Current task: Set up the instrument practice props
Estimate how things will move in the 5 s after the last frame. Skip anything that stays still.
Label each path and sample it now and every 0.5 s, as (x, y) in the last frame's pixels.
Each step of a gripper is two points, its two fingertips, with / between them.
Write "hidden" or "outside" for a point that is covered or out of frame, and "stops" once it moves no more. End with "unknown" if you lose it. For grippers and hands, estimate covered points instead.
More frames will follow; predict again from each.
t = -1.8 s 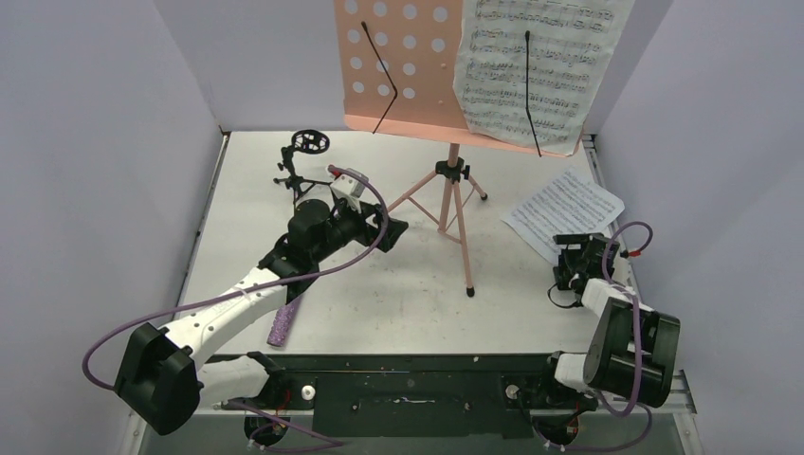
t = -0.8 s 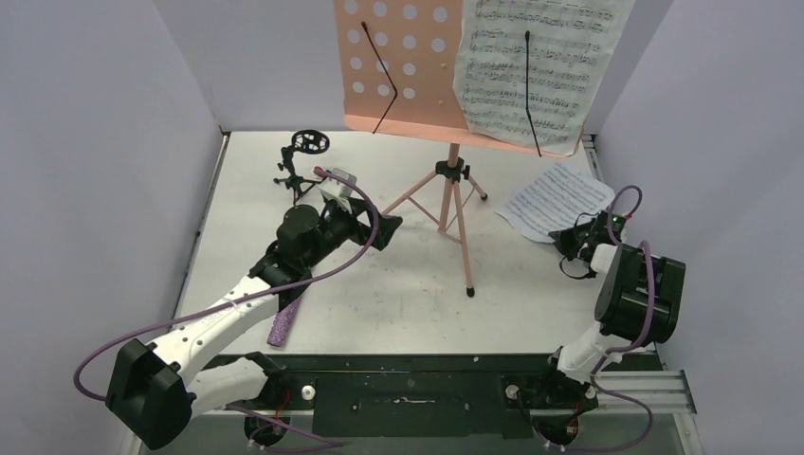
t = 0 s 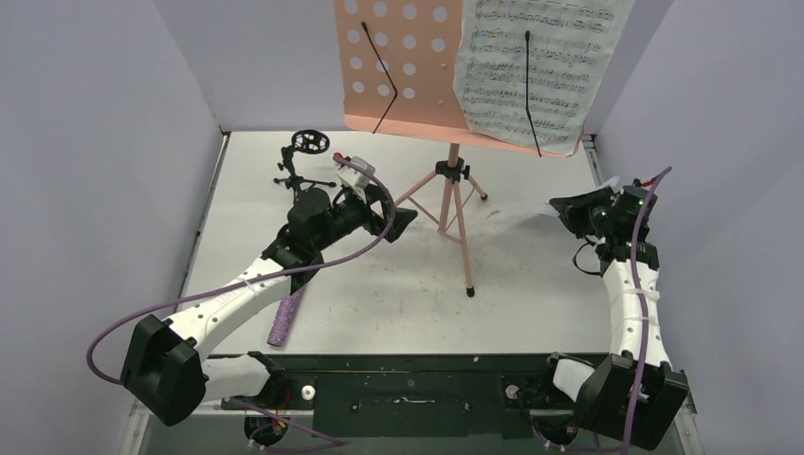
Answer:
loose sheet music page: (554, 207) (549, 214) (544, 220) (540, 226) (538, 229) (526, 232) (515, 236) (525, 233) (542, 226) (557, 221) (532, 227)
robot's left gripper: (389, 190)/(417, 211) (431, 207)/(450, 241) (491, 213)/(502, 257) (511, 232)/(517, 257) (514, 235)/(515, 237) (493, 226)/(494, 228) (491, 232)/(491, 234) (486, 230)/(487, 233) (461, 217)/(476, 260) (439, 221)/(463, 262) (408, 192)/(441, 222)
robot's right gripper: (552, 201)/(553, 203) (546, 207)/(547, 210) (540, 214)/(540, 217) (536, 217)/(537, 220) (534, 215)/(540, 238) (536, 209)/(546, 246) (532, 206)/(538, 239) (534, 217)/(535, 220) (549, 209)/(551, 212) (569, 209)/(572, 210) (542, 217)/(544, 217)

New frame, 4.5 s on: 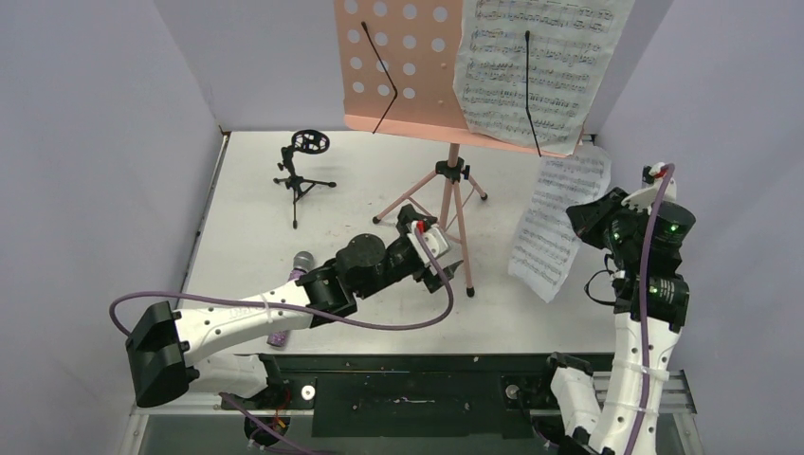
loose sheet music page: (558, 221) (530, 227) (505, 224) (487, 215) (468, 206) (447, 205) (436, 205) (430, 205) (430, 203) (433, 185) (441, 154)
robot's left gripper: (438, 220)/(463, 260) (406, 191)/(440, 220) (372, 180)/(408, 201) (385, 180)/(416, 208) (412, 188)/(429, 225) (431, 187)/(436, 210) (427, 194)/(427, 196) (423, 197)/(423, 199) (421, 195)/(422, 201) (410, 180)/(424, 216) (377, 170)/(404, 204)
robot's right gripper: (569, 209)/(571, 210) (540, 218)/(543, 217) (520, 216)/(523, 214) (504, 212)/(506, 209) (492, 204)/(493, 201) (472, 199)/(473, 196) (458, 205)/(463, 193) (451, 216)/(460, 192) (449, 208)/(450, 205) (452, 192)/(453, 189) (462, 161)/(464, 157)

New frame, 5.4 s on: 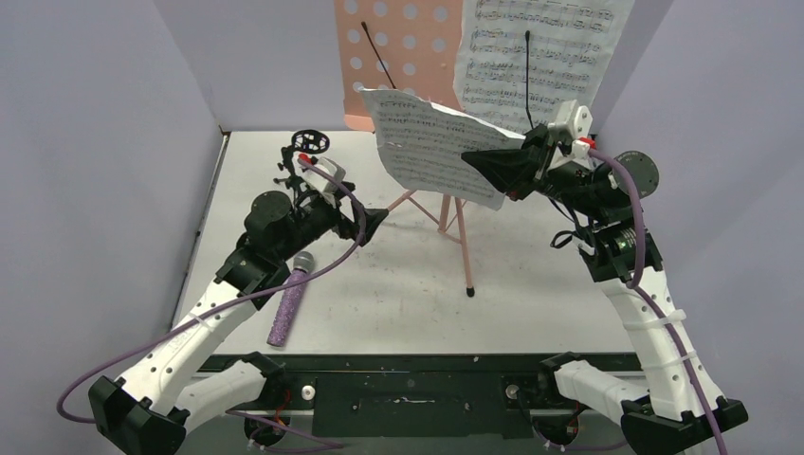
loose sheet music page: (442, 148) (446, 130) (450, 114) (463, 86) (490, 62) (522, 51) (511, 55) (497, 60) (487, 60) (479, 59) (478, 59)
robot's left gripper: (355, 185)/(387, 210) (312, 232)/(351, 240) (306, 289)/(346, 286) (301, 251)/(343, 245) (293, 143)/(329, 132) (328, 84)/(349, 77) (362, 86)/(377, 77) (383, 88)/(397, 80) (388, 89)/(398, 84) stops
robot's right gripper: (463, 153)/(464, 149) (471, 137)/(473, 133) (469, 127)/(471, 123) (475, 104)/(478, 100) (501, 68)/(504, 65) (536, 32)/(540, 30) (522, 37)/(525, 35) (511, 48)/(515, 46) (503, 52)/(506, 50) (495, 51)/(498, 49) (495, 48)/(498, 46)

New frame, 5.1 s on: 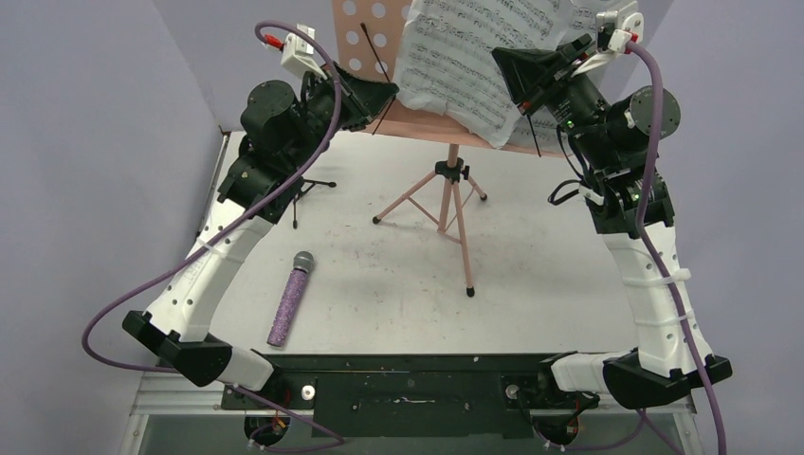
loose sheet music page: (477, 59) (466, 58) (454, 56) (433, 56) (405, 59) (390, 61) stops
robot's left gripper: (394, 86)/(395, 86) (396, 88)/(397, 88) (397, 90)/(399, 90) (398, 93)/(400, 93) (396, 98)/(398, 98) (394, 99)/(397, 99) (390, 99)/(399, 100) (387, 98)/(399, 99) (370, 94)/(394, 97) (342, 100)/(378, 104) (315, 118)/(357, 119)
robot's right gripper: (495, 48)/(498, 46) (486, 48)/(489, 47) (471, 43)/(474, 41) (450, 44)/(453, 42) (421, 54)/(423, 52) (408, 61)/(411, 58) (401, 68)/(415, 54) (411, 59)/(428, 44) (430, 47)/(461, 23) (417, 92)/(459, 39) (388, 156)/(412, 93)

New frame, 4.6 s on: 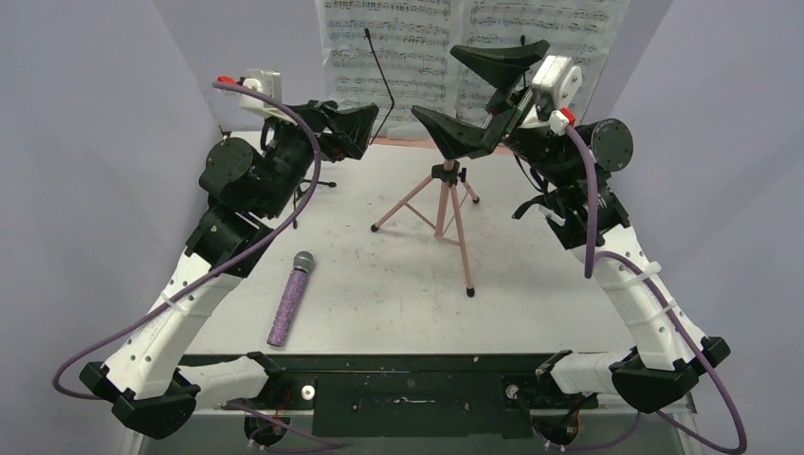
black tripod microphone stand: (301, 171) (301, 171) (301, 171) (301, 171) (301, 171) (301, 171) (301, 171) (301, 171) (299, 171) (297, 170) (282, 164)
robot's left gripper: (336, 102)/(375, 105) (307, 128)/(349, 128) (304, 182)/(345, 178) (310, 217)/(347, 207) (299, 193)/(336, 180) (267, 166)/(306, 158) (266, 160)/(304, 160) (271, 151)/(301, 151) (282, 155)/(295, 154) (279, 148)/(292, 146) (257, 131)/(272, 128)
robot's right gripper: (413, 107)/(451, 47) (375, 186)/(391, 123) (366, 283)/(365, 231) (384, 279)/(398, 239) (402, 258)/(425, 228) (402, 252)/(426, 222) (405, 250)/(430, 219) (408, 245)/(433, 215) (409, 244)/(435, 213) (408, 240)/(434, 209) (408, 233)/(434, 202)

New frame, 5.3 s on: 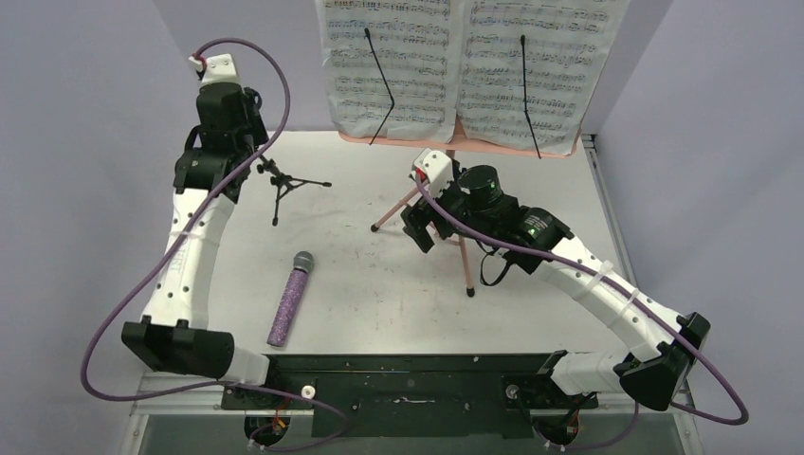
black tripod microphone stand: (273, 161) (287, 174) (308, 196) (341, 234) (368, 259) (392, 263) (402, 265) (404, 267) (404, 271) (403, 276) (402, 279)
robot's left gripper: (235, 128)/(252, 124) (233, 140)/(251, 137) (267, 167)/(284, 167) (309, 209)/(324, 214) (349, 227)/(361, 236) (383, 230)/(394, 243) (398, 230)/(412, 250) (406, 200)/(428, 227) (399, 227)/(406, 234) (383, 246)/(400, 258) (322, 225)/(363, 231)
robot's right gripper: (405, 228)/(432, 196) (399, 216)/(426, 184) (395, 213)/(423, 180) (395, 212)/(423, 179) (402, 207)/(431, 174) (421, 181)/(458, 146) stops

